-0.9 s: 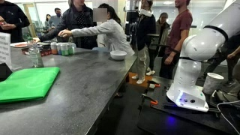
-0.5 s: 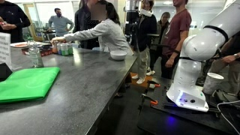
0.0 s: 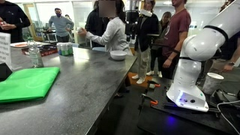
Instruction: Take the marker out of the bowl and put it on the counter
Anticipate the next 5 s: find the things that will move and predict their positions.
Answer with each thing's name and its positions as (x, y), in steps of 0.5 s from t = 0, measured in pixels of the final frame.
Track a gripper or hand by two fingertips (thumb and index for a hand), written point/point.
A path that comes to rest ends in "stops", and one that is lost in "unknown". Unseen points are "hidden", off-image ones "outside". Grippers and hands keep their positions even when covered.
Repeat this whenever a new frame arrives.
black and white marker: hidden hidden hidden hidden hidden hidden hidden hidden (118, 53) (116, 50) (107, 54)
orange soda can: (80, 32) (102, 35) (104, 34) (104, 34) (102, 32) (101, 31) (105, 33) hidden hidden hidden hidden
hand (person in light grey top) on the right: (81, 30)/(78, 33) (102, 34)/(99, 35) (104, 33)/(101, 34) (104, 33)/(101, 34) (102, 31)/(98, 32) (102, 30)/(99, 31) (106, 31)/(103, 32) outside outside outside outside
hand (person in black top) on the left: (4, 24)/(1, 26) (4, 24)/(1, 26) (6, 24)/(2, 26) (6, 23)/(3, 25) (6, 22)/(3, 24) (6, 20)/(3, 22) (8, 18)/(5, 20) (9, 17)/(7, 21) (10, 18)/(9, 22) (12, 19)/(10, 22) (12, 19)/(10, 22)
gripper: (132, 39)/(128, 41) (131, 38)/(126, 39) (128, 43)/(123, 44) (125, 48)/(120, 49) (124, 52)/(118, 53) (122, 54)/(117, 55) (121, 57)/(117, 58) (120, 58)/(118, 58) (119, 54)/(117, 54) (117, 48)/(116, 49) (107, 52)/(106, 53)

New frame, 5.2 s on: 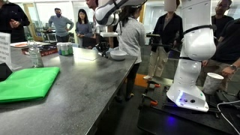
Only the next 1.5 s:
black and white marker: (103, 55) (100, 61) (99, 63) (99, 64)
hand (person in light grey top) on the right: outside outside (153, 35)/(155, 36) (155, 39)/(157, 40)
hand (person in black top) on the left: (12, 19)/(10, 23) (9, 20)/(6, 22) (7, 20)/(5, 22) (6, 19)/(4, 22)
gripper: (105, 56)/(103, 56) (101, 62)/(99, 63) (101, 62)/(97, 62) (103, 56)/(95, 58)

